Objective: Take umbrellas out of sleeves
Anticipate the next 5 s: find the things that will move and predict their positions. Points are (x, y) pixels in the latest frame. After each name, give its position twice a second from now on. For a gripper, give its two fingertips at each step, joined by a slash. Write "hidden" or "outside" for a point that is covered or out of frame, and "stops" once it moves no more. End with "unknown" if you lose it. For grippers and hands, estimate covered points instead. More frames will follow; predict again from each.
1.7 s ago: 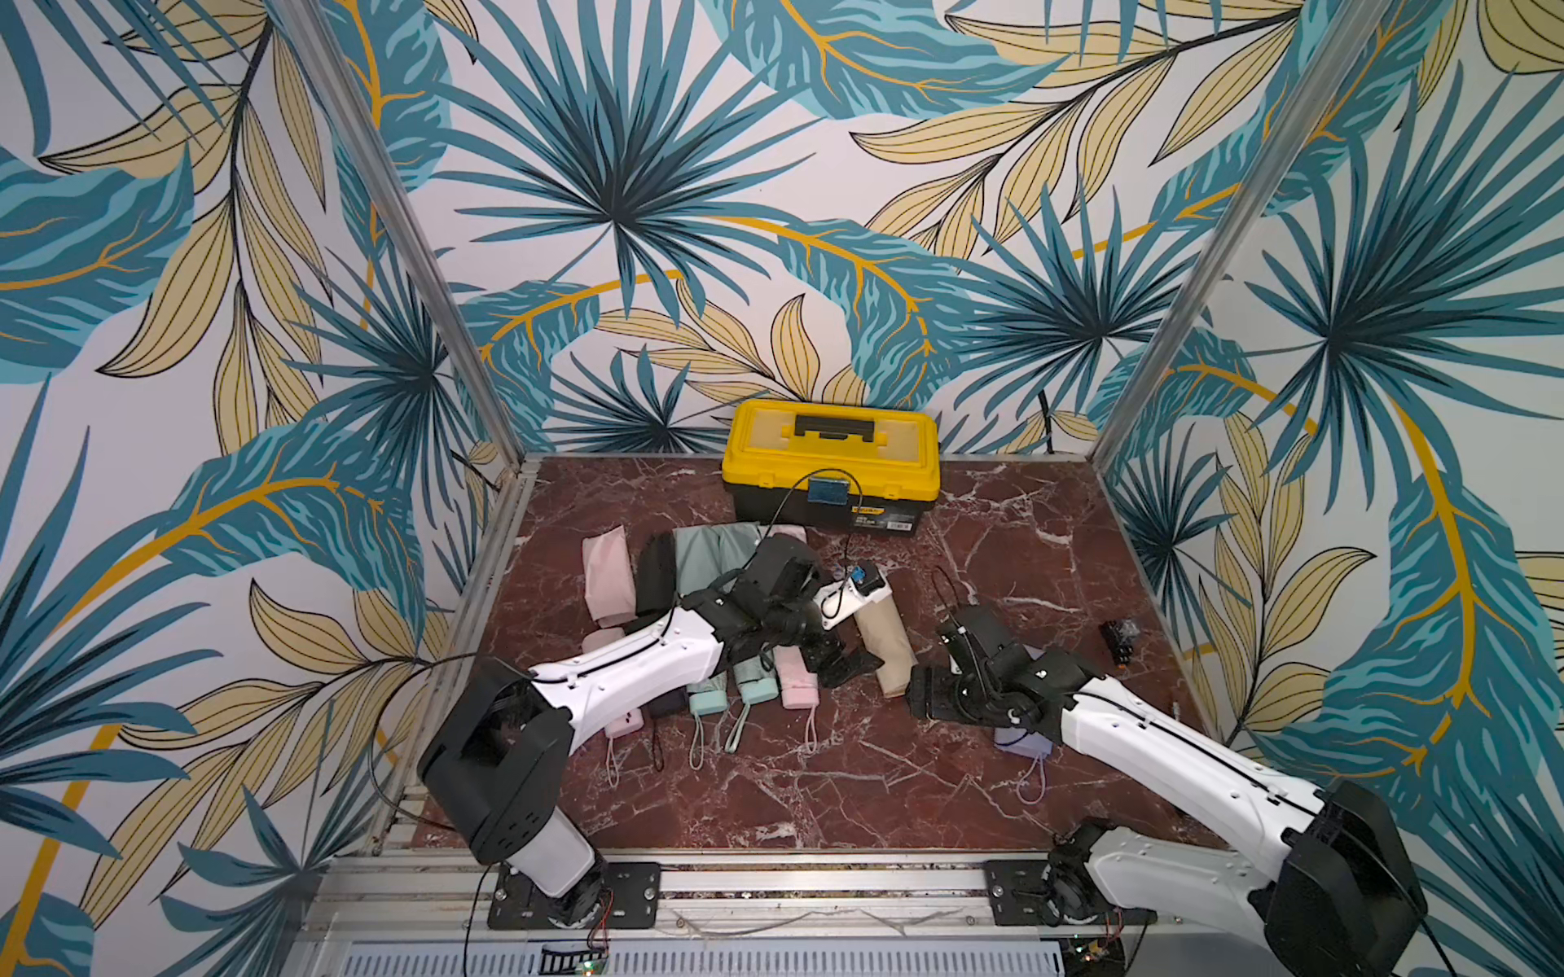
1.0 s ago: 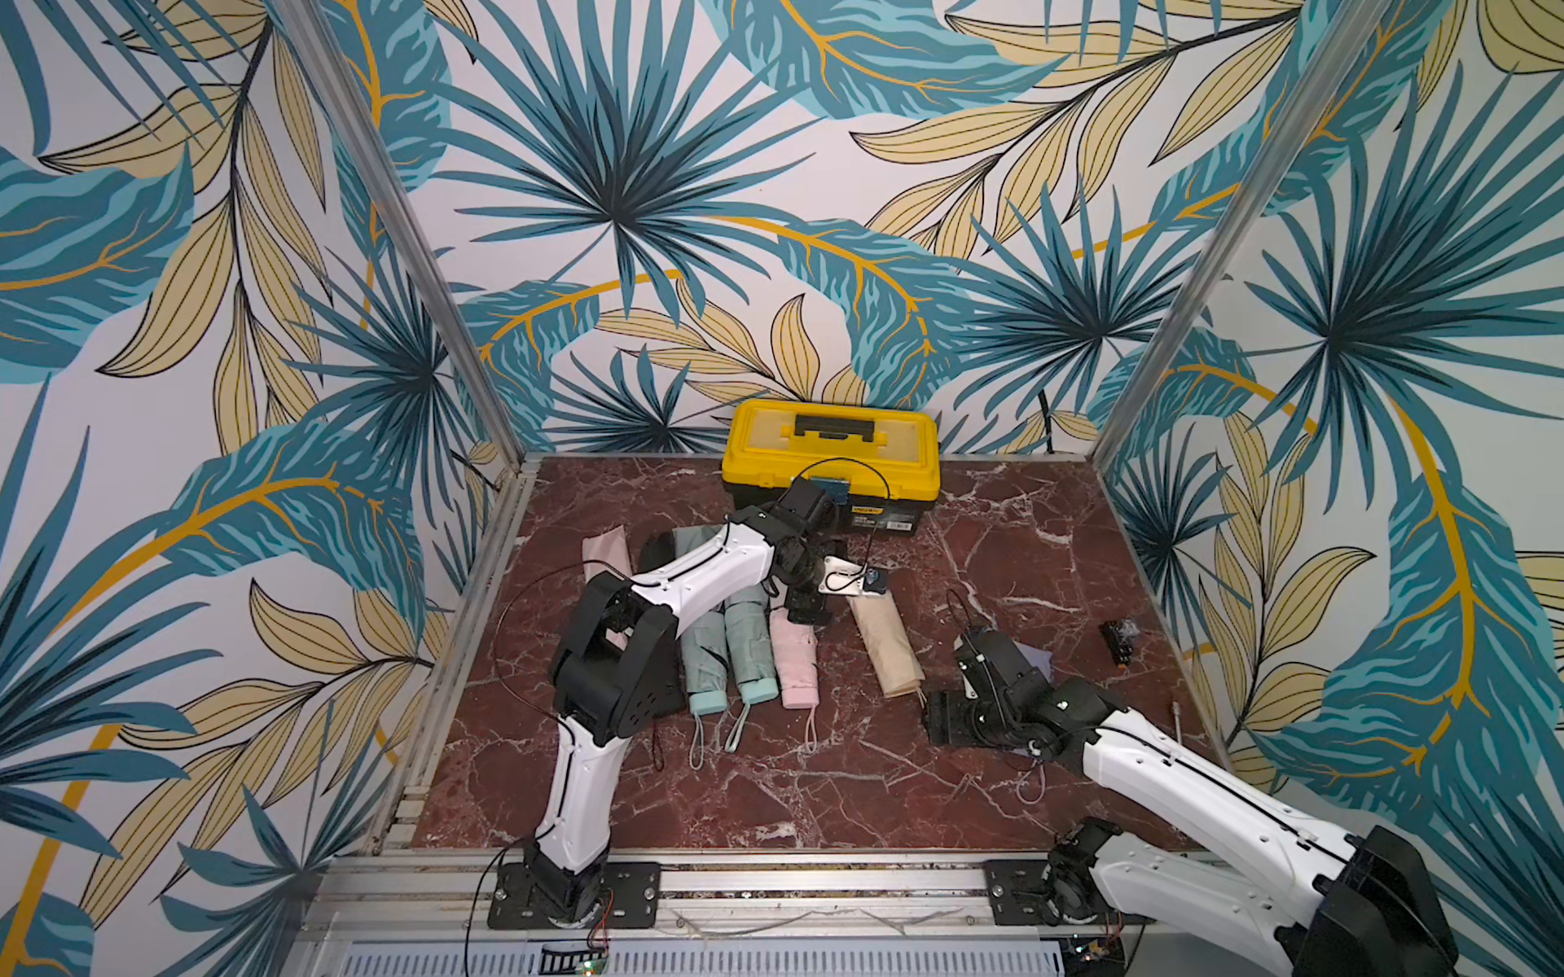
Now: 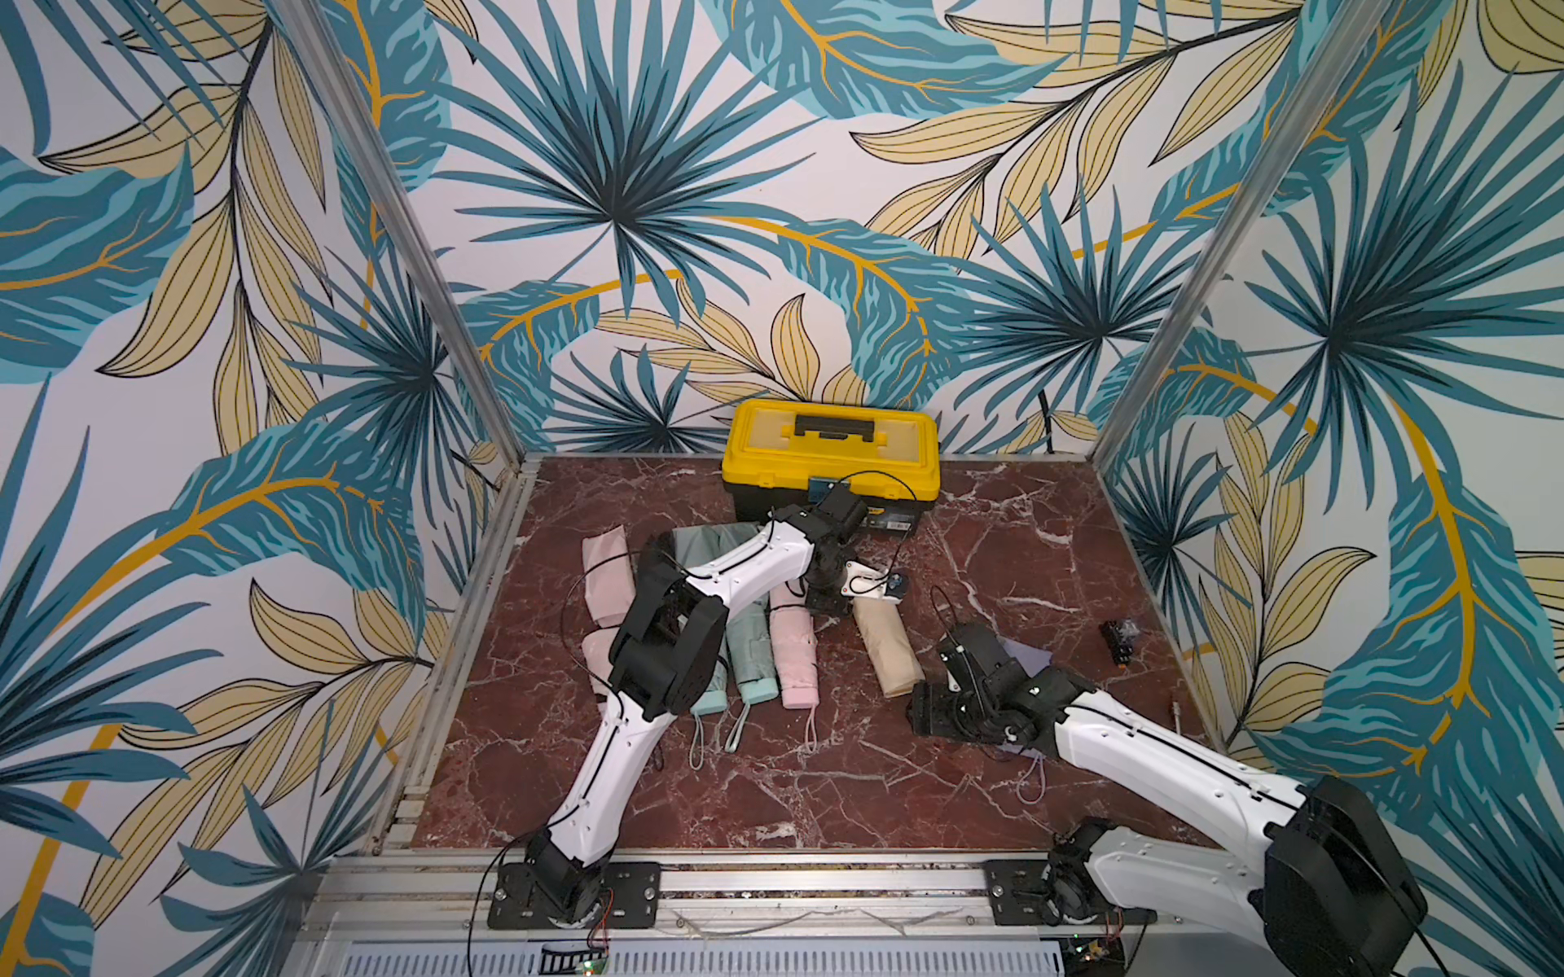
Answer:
robot's left gripper: (851, 589)/(846, 617) (853, 591)/(850, 608) (852, 600)/(852, 601) (854, 601)/(853, 602) (854, 602)/(854, 603) (854, 602)/(854, 603) (852, 604)/(852, 604) (850, 595)/(850, 596) (845, 591)/(845, 592) stops
robot's right gripper: (908, 713)/(954, 719) (904, 716)/(951, 722) (904, 717)/(950, 724) (911, 721)/(945, 724) (906, 715)/(946, 718) (909, 710)/(931, 710) (924, 712)/(925, 712) (914, 712)/(915, 713) (906, 716)/(907, 716) (900, 724)/(901, 724) (899, 729)/(901, 729)

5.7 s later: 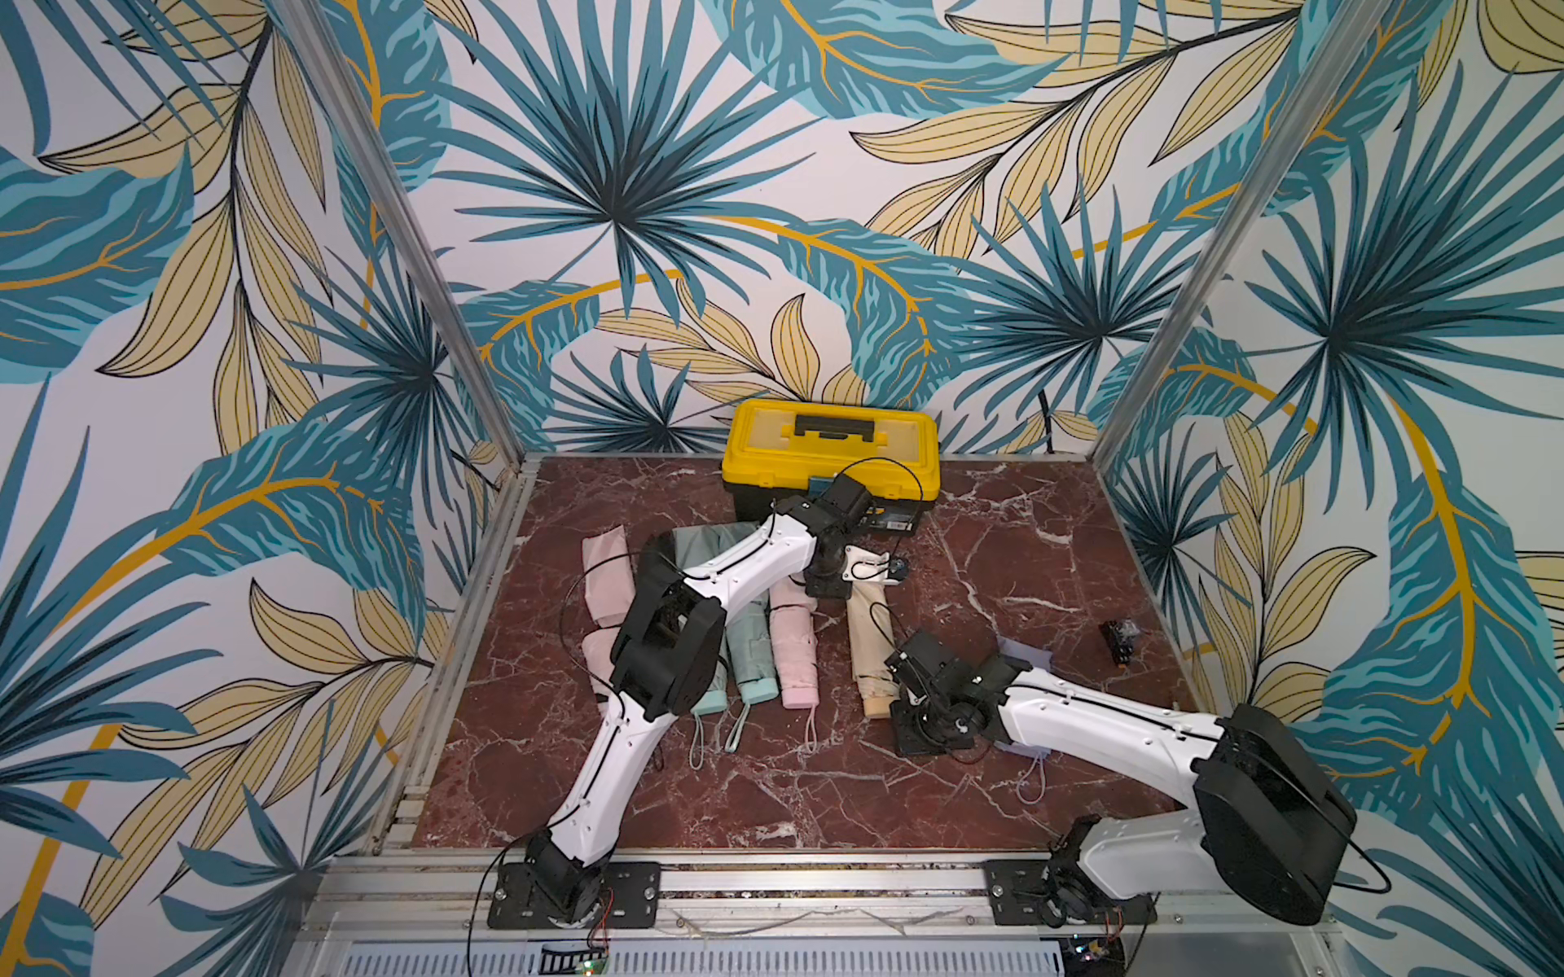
beige sleeve: (868, 628) (866, 617) (862, 607) (854, 594) (846, 582) (839, 577) stops
robot's left gripper: (840, 581)/(840, 582) (838, 571)/(838, 572) (829, 556)/(829, 557) (819, 543)/(819, 544) (818, 524)/(818, 525) (815, 508)/(815, 527) (829, 541)/(837, 562) (811, 624)/(826, 645) (797, 638)/(814, 655) (806, 632)/(824, 649) (833, 605)/(850, 622)
robot's right gripper: (904, 741)/(905, 741) (906, 754)/(907, 754) (905, 759)/(919, 759) (910, 742)/(936, 743) (905, 741)/(932, 741) (895, 724)/(925, 723) (879, 689)/(909, 687) (860, 681)/(888, 679) (843, 671)/(870, 670) (834, 664)/(860, 664) (846, 641)/(882, 640)

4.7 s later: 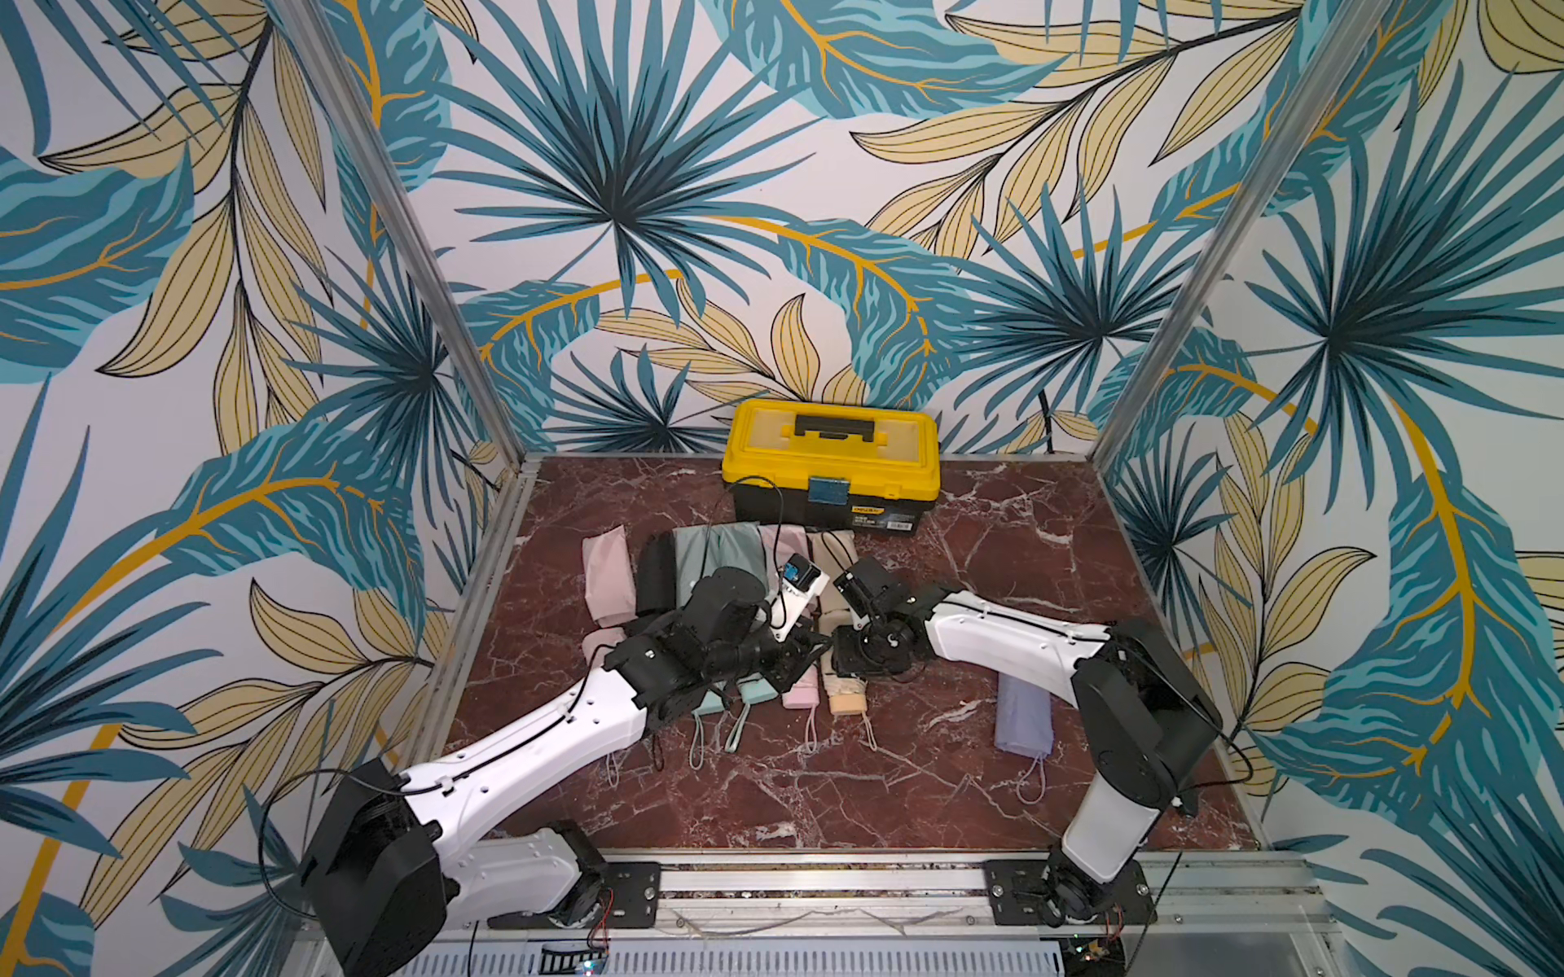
purple sleeve: (1024, 699) (1024, 699) (1024, 699) (1019, 698) (996, 693) (972, 688) stops
purple folded umbrella: (1024, 703) (1024, 703) (1024, 703) (1019, 702) (997, 697) (974, 691) stops
robot's left gripper: (814, 627)/(832, 643) (846, 591)/(865, 610) (906, 593)/(921, 614) (902, 604)/(917, 626) (900, 621)/(913, 643) (898, 638)/(910, 661) (897, 647)/(908, 672) (915, 648)/(917, 683) (922, 635)/(913, 667) (923, 618)/(916, 650) (927, 631)/(923, 650)
robot's right gripper: (833, 664)/(863, 663) (874, 637)/(912, 638) (976, 677)/(1022, 696) (1011, 689)/(1052, 716) (982, 695)/(1011, 713) (942, 696)/(972, 700) (951, 697)/(994, 702) (975, 673)/(1018, 689) (980, 700)/(1020, 719) (980, 709)/(1019, 729) (984, 711)/(1023, 732)

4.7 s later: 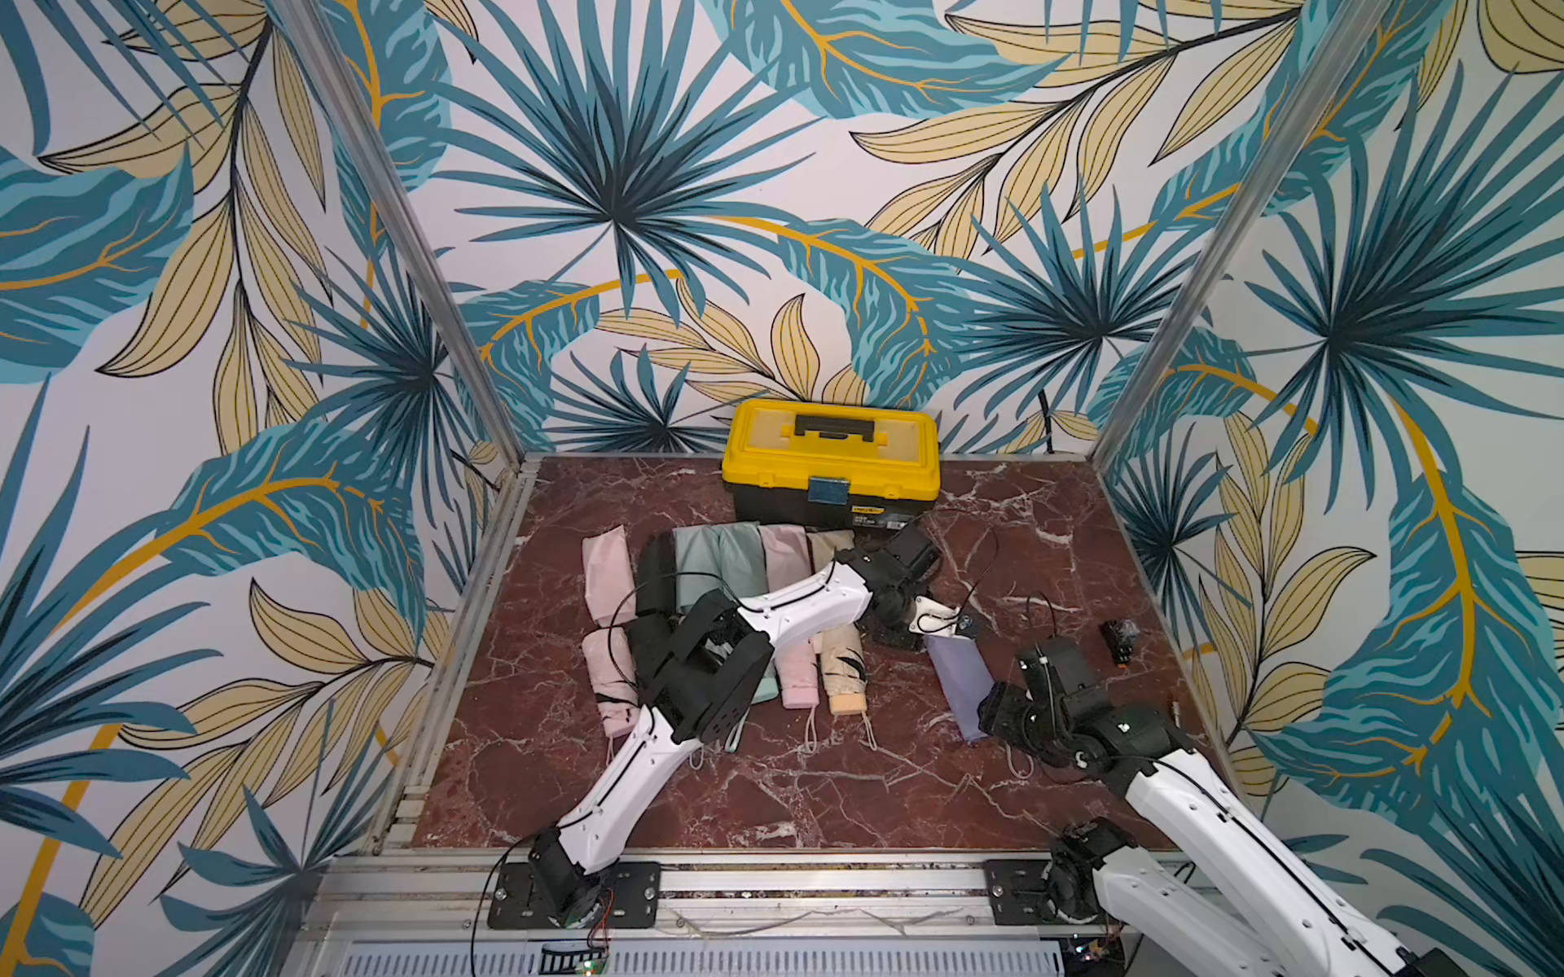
purple sleeve: (963, 686) (965, 686) (965, 686) (938, 655) (935, 649) stops
purple folded umbrella: (965, 689) (965, 689) (965, 689) (941, 657) (935, 650) (934, 650) stops
robot's left gripper: (927, 622)/(921, 649) (927, 638)/(925, 646) (920, 642)/(920, 642) (896, 613)/(896, 614) (895, 602)/(895, 603) stops
robot's right gripper: (981, 708)/(1019, 728) (984, 711)/(1024, 732) (983, 719)/(1023, 740) (973, 724)/(1015, 743) (964, 709)/(1006, 721) (961, 702)/(996, 711) (953, 702)/(982, 710) (955, 718)/(971, 722) (966, 726)/(972, 727) (954, 734)/(955, 734) (941, 734)/(942, 734)

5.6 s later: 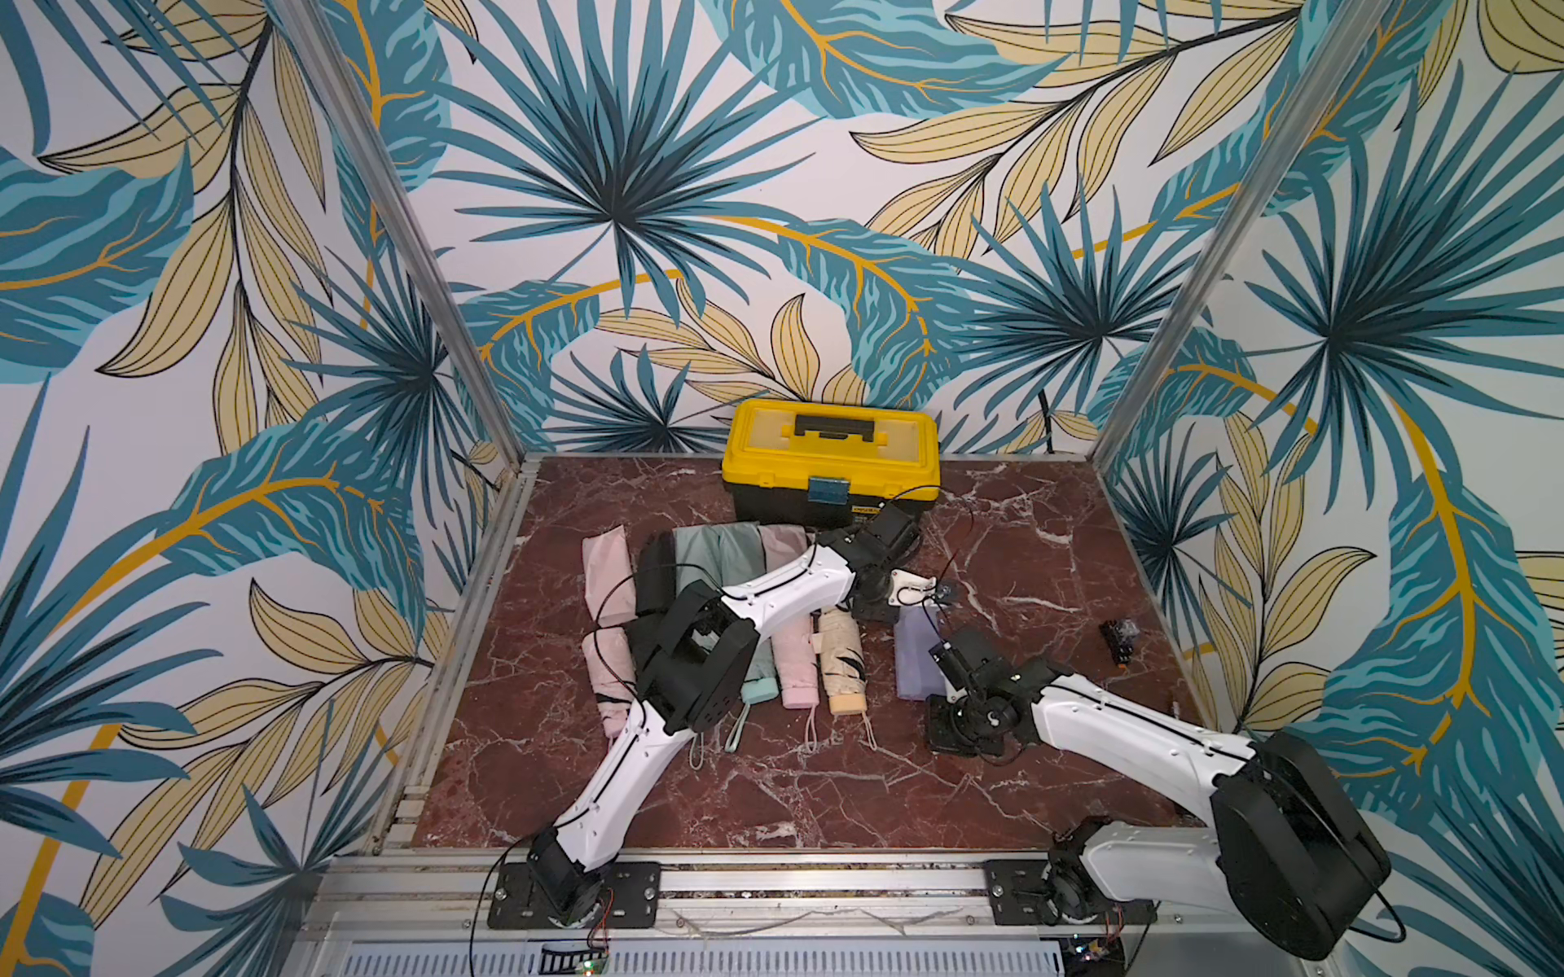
purple sleeve: (919, 650) (914, 637) (910, 624) (907, 608) (902, 583) (897, 577) stops
robot's left gripper: (891, 600)/(891, 601) (895, 584)/(895, 585) (894, 568)/(894, 569) (886, 554)/(886, 555) (880, 528)/(880, 529) (873, 529)/(873, 530) (872, 517)/(872, 518) (870, 510)/(875, 526) (876, 513)/(889, 542) (852, 594)/(872, 625) (817, 630)/(840, 664)
robot's right gripper: (933, 741)/(934, 742) (931, 747)/(932, 747) (932, 751)/(933, 752) (936, 759)/(938, 759) (939, 762)/(940, 762) (938, 762)/(939, 762) (937, 762)/(938, 762) (934, 761)/(940, 762) (922, 716)/(951, 721) (904, 670)/(944, 673) (903, 648)/(942, 653)

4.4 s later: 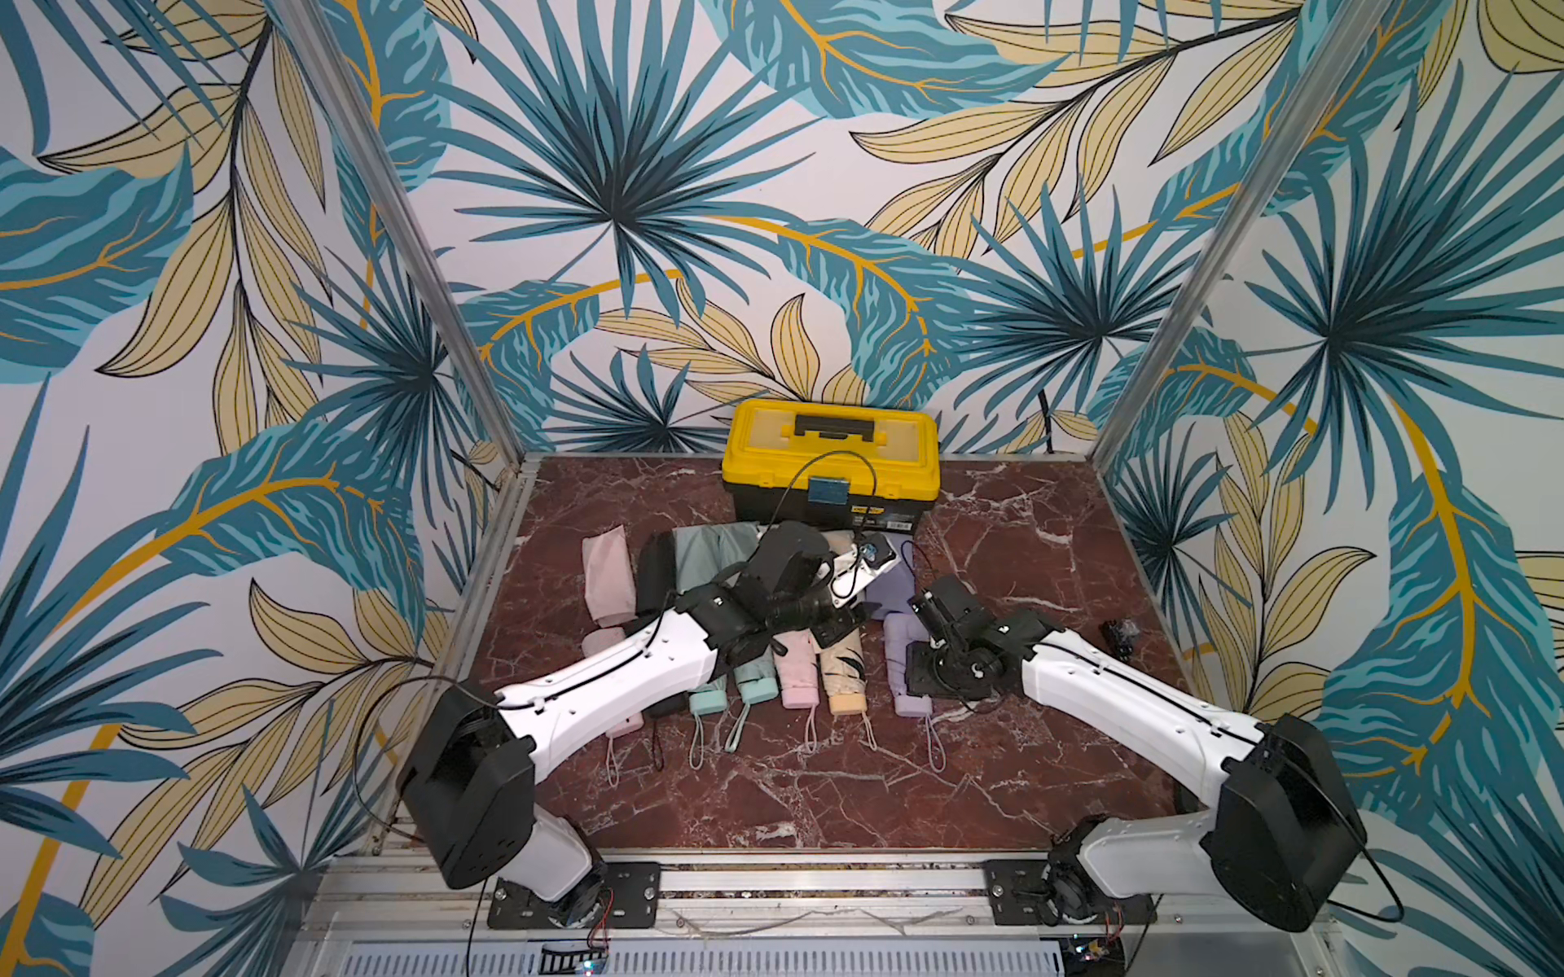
robot's left gripper: (860, 576)/(879, 607) (819, 628)/(843, 662) (817, 634)/(840, 667) (817, 636)/(839, 669) (818, 636)/(840, 668) (805, 625)/(829, 656) (798, 617)/(823, 647) (797, 619)/(822, 650) (797, 619)/(822, 649) (721, 594)/(778, 633) (613, 585)/(683, 598)
robot's right gripper: (907, 678)/(942, 681) (907, 651)/(948, 656) (891, 645)/(923, 648) (888, 648)/(917, 646) (889, 647)/(926, 642) (929, 581)/(945, 583) (923, 565)/(938, 569) (906, 567)/(933, 574) (902, 566)/(934, 576) (950, 549)/(1009, 565) (1022, 592)/(1093, 609)

